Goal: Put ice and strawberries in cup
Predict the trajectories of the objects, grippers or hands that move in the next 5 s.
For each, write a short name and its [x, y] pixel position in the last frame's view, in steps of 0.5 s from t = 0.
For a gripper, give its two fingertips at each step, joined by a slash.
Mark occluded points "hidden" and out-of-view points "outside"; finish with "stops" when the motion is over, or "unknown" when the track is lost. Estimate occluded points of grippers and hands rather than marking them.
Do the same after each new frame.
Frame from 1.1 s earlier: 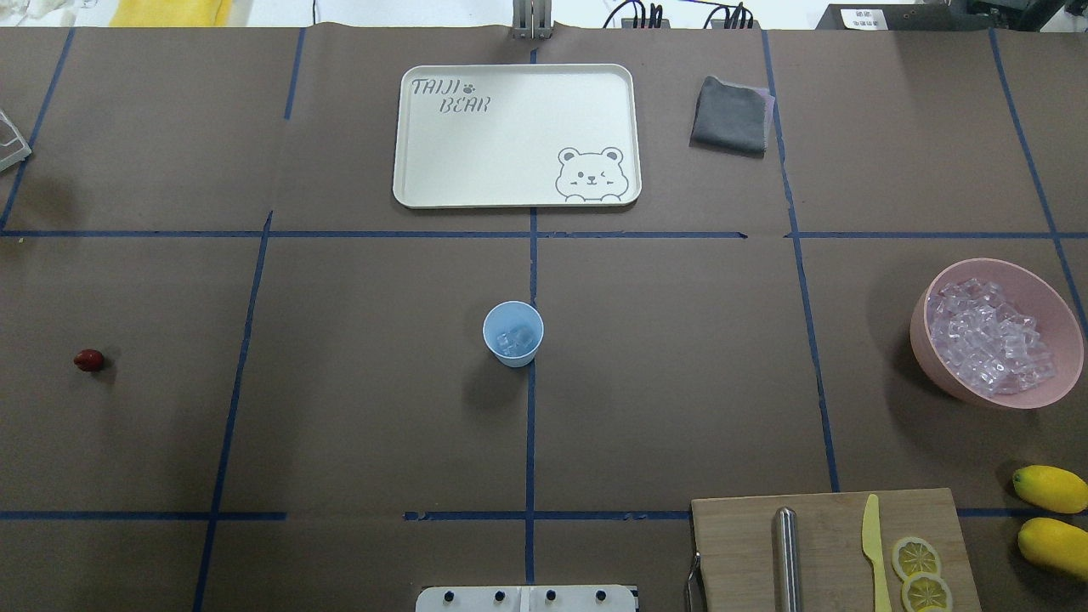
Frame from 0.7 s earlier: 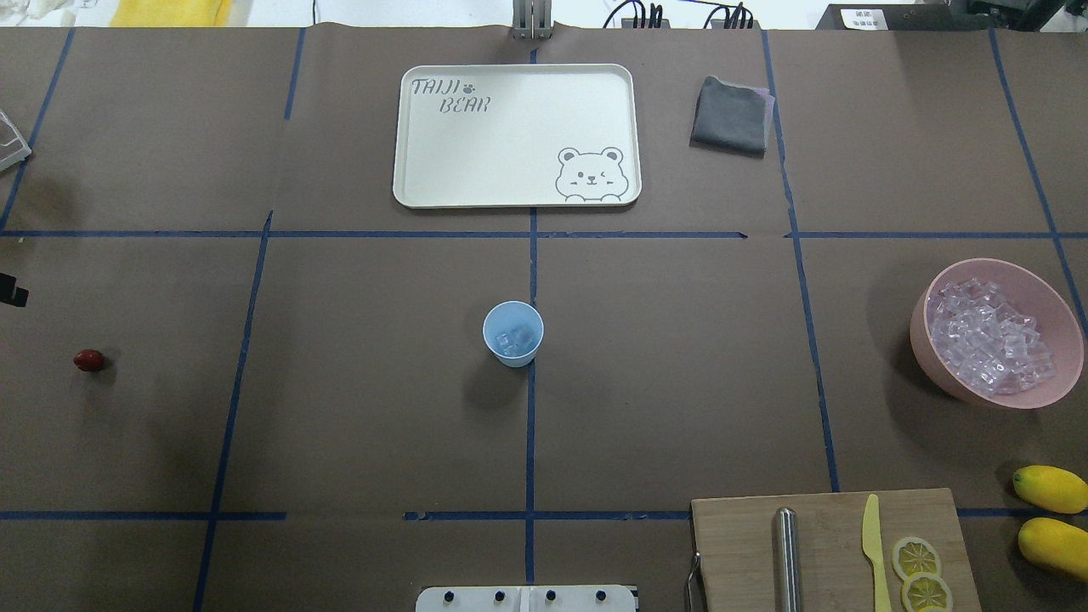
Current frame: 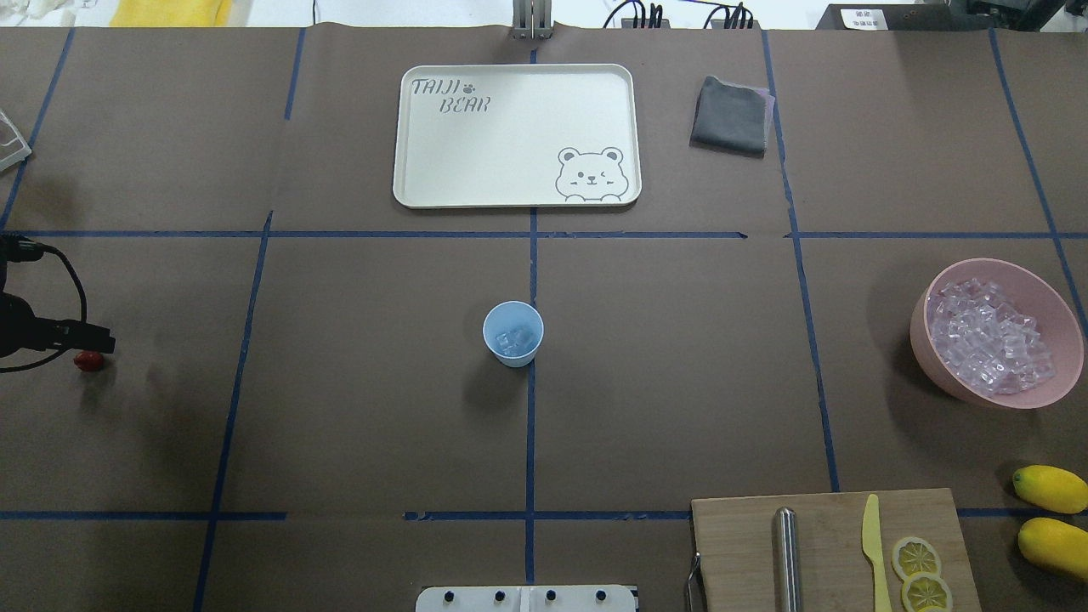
red strawberry: [88, 360] [88, 360] [89, 360] [90, 360] [97, 359] [195, 334] [293, 326] [386, 324] [480, 323] [510, 326] [512, 332]
black robot gripper: [58, 347]/[102, 347] [71, 359]/[111, 359] [78, 360]/[102, 360] [78, 360]/[102, 360] [86, 359]/[109, 359] [183, 334]/[208, 334] [280, 325]/[306, 325] [373, 323]/[400, 323] [466, 322]/[493, 322] [494, 323]/[526, 323] [476, 320]/[525, 320]

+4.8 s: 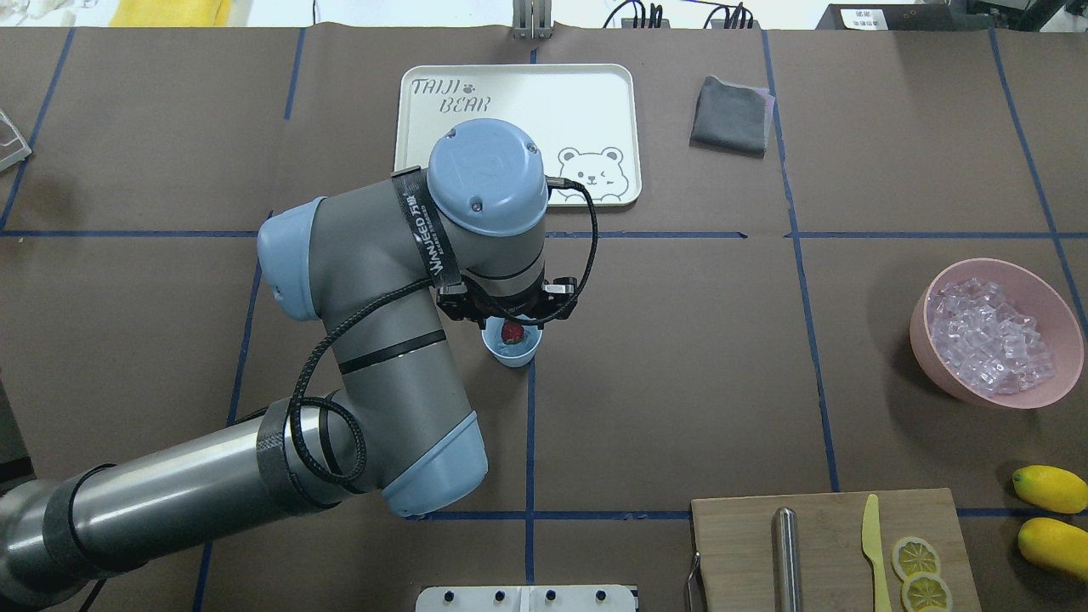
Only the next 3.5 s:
black robot gripper: [486, 323]/[536, 323] [455, 314]/[505, 314] [296, 281]/[340, 290] [163, 253]/[202, 270] outside outside outside outside

